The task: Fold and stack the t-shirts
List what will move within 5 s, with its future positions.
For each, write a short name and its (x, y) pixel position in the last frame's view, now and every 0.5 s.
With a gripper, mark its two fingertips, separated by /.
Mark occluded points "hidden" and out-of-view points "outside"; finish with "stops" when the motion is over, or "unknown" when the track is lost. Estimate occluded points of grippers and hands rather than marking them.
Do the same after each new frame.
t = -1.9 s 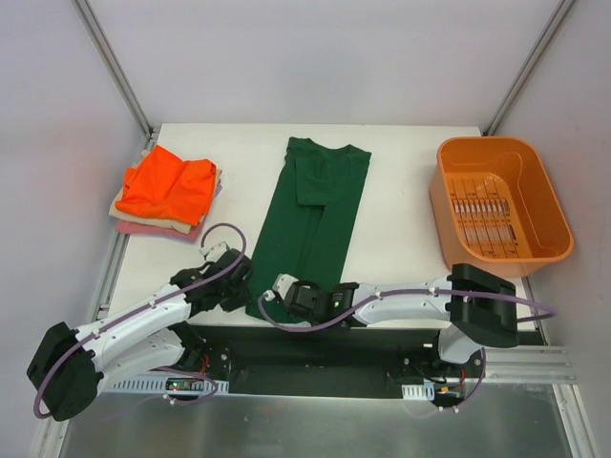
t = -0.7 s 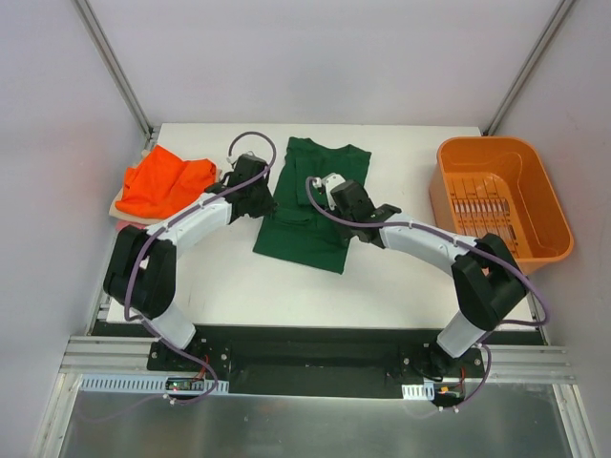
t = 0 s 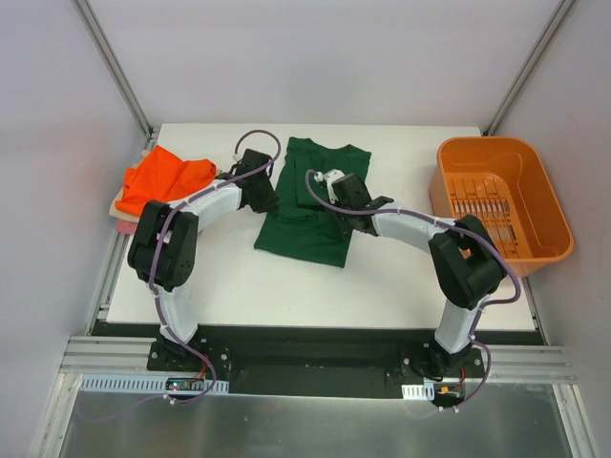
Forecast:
dark green t-shirt: (313, 203) (313, 203) (313, 203) (313, 203) (313, 203) (313, 203) (313, 203) (313, 203) (312, 213) (286, 251) (281, 260)
robot's left gripper: (276, 206)/(276, 206) (250, 208)/(277, 196) (222, 257)/(249, 242) (218, 261)/(245, 245) (230, 251)/(257, 237) (250, 246)/(266, 237) (260, 240)/(266, 236) (261, 236)/(261, 236) (256, 233)/(256, 233) (222, 232)/(222, 232) (229, 227)/(229, 227)
robot's right gripper: (343, 222)/(344, 221) (337, 218)/(365, 205) (296, 240)/(319, 228) (309, 188)/(334, 179) (325, 243)/(349, 225) (326, 274)/(343, 250) (328, 267)/(340, 249) (332, 265)/(339, 255) (329, 268)/(329, 268) (277, 313)/(277, 313) (285, 307)/(285, 307)

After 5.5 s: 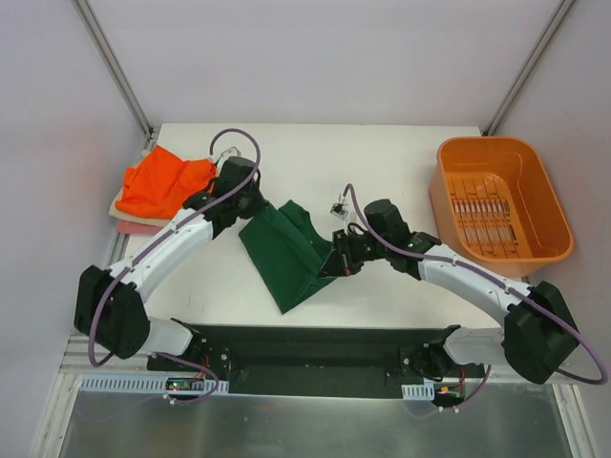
dark green t-shirt: (288, 253) (292, 251) (296, 250) (296, 250) (302, 253) (325, 256) (327, 256) (327, 256) (323, 252) (303, 246) (227, 201)
robot's left gripper: (263, 202)/(263, 202) (282, 200)/(282, 200) (273, 192)/(302, 185) (296, 200)/(323, 195) (292, 205)/(319, 199) (267, 234)/(297, 228) (264, 240)/(294, 233) (279, 252)/(306, 245) (302, 250)/(308, 249) (278, 227)/(278, 227) (215, 178)/(215, 179)
robot's right gripper: (319, 275)/(319, 275) (333, 268)/(333, 268) (338, 248)/(363, 249) (311, 269)/(334, 265) (322, 251)/(345, 252) (343, 227)/(369, 226) (378, 239)/(405, 241) (386, 254)/(413, 256) (393, 259)/(421, 261) (401, 258)/(431, 261) (402, 259)/(432, 262)

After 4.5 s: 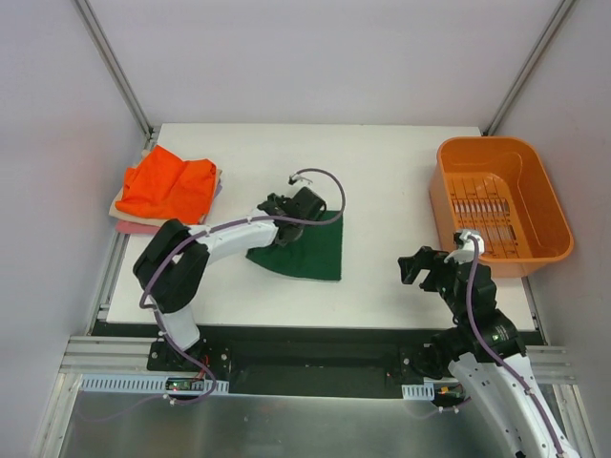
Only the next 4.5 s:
dark green t-shirt: (302, 245) (223, 199) (194, 190) (181, 174) (187, 167) (181, 177) (171, 183) (166, 183) stops
robot's left gripper: (276, 223)/(276, 224) (212, 177)/(212, 177) (181, 162)/(182, 162) (170, 144)/(170, 144) (173, 139)/(173, 139) (165, 148)/(166, 148) (146, 153)/(147, 154) (132, 136)/(166, 149) (187, 156)/(218, 151) (240, 246)/(267, 248)
robot's right gripper: (401, 258)/(431, 261) (402, 259)/(433, 262) (405, 258)/(436, 262) (408, 258)/(439, 264) (410, 258)/(442, 264) (413, 260)/(445, 267) (416, 260)/(449, 268) (414, 261)/(447, 268) (407, 260)/(438, 267) (400, 262)/(430, 268)

